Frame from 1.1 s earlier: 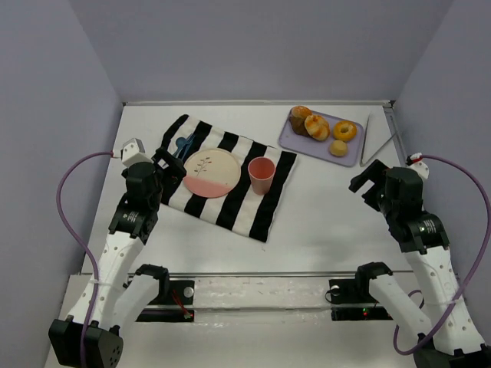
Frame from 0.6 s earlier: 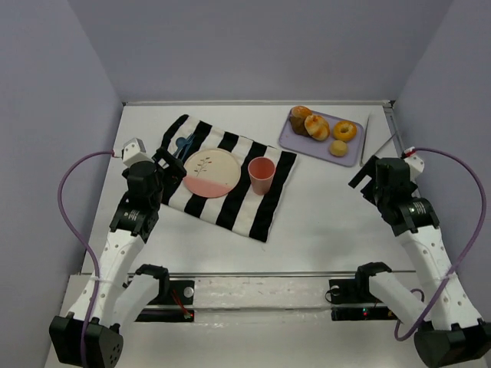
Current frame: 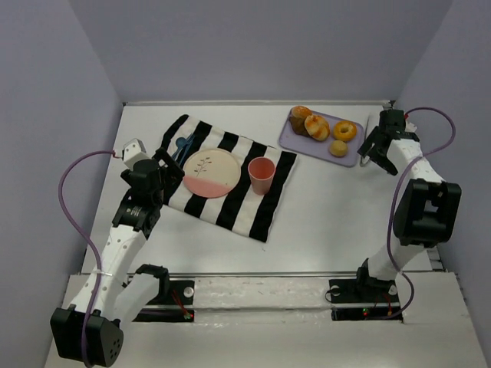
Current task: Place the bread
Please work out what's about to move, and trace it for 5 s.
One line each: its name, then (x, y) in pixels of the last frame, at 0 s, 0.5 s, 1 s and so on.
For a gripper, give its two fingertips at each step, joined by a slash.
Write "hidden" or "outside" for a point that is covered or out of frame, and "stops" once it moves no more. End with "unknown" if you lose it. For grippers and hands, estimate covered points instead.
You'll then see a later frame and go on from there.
metal tongs: (374, 141) (374, 141) (374, 141) (374, 141) (377, 142) (383, 140) (381, 140) (352, 157) (350, 157) stops
robot's right gripper: (367, 157)/(388, 171) (366, 149)/(388, 160) (365, 150)/(386, 160) (364, 150)/(385, 159) (366, 141)/(386, 150) (379, 150)/(384, 152) (379, 140)/(385, 143) (346, 159)/(357, 164) (343, 160)/(357, 165) (340, 158)/(355, 162) (342, 158)/(345, 159)

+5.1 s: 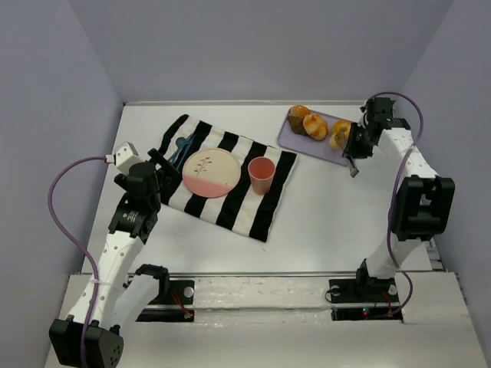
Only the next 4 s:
small round bread bun: (338, 141) (247, 120) (199, 161) (208, 164) stops
metal tongs: (348, 154) (275, 143) (218, 171) (221, 172) (224, 160) (272, 137) (347, 151) (368, 194) (366, 201)
robot's right gripper: (342, 156)/(347, 157) (275, 146)/(280, 144) (217, 174)/(222, 171) (219, 180)/(234, 172) (222, 165)/(235, 158) (250, 133)/(266, 128) (361, 151)/(375, 157) (353, 194)/(371, 202) (362, 158)/(386, 172)

